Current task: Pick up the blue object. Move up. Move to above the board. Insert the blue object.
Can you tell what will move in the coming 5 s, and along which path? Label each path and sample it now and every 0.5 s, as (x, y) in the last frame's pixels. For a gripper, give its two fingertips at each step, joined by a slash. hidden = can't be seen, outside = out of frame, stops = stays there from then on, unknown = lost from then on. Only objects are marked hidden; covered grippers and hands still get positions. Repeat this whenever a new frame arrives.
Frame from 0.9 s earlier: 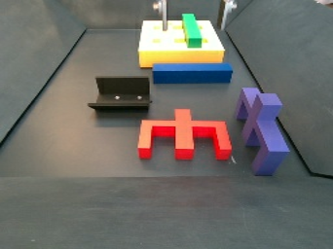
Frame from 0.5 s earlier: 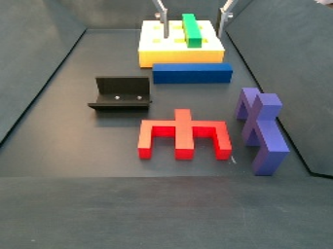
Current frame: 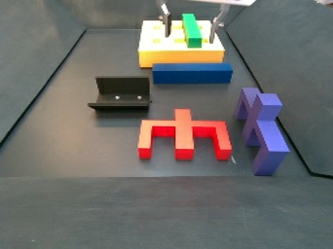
blue rectangular bar: (193, 73) (193, 73) (193, 73) (193, 73) (193, 73) (193, 73) (193, 75) (192, 76) (191, 75) (190, 75) (190, 67)
gripper: (168, 34)/(208, 40) (171, 36)/(203, 45) (177, 44)/(200, 56) (191, 54)/(207, 70) (191, 58)/(201, 74) (193, 62)/(200, 78) (193, 65)/(199, 80) (195, 69)/(197, 76) (193, 69)/(196, 76) (191, 68)/(194, 75) (192, 59)/(194, 65)

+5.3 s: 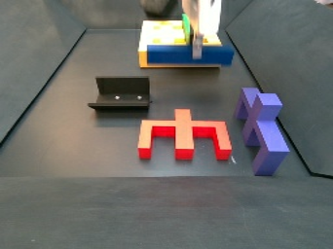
blue rectangular bar: (190, 55) hidden hidden hidden hidden hidden hidden hidden (172, 3) (168, 16) (166, 23)
gripper: (193, 45)/(196, 51) outside outside outside outside outside outside outside outside (160, 8)/(173, 10) (158, 16)/(170, 17)

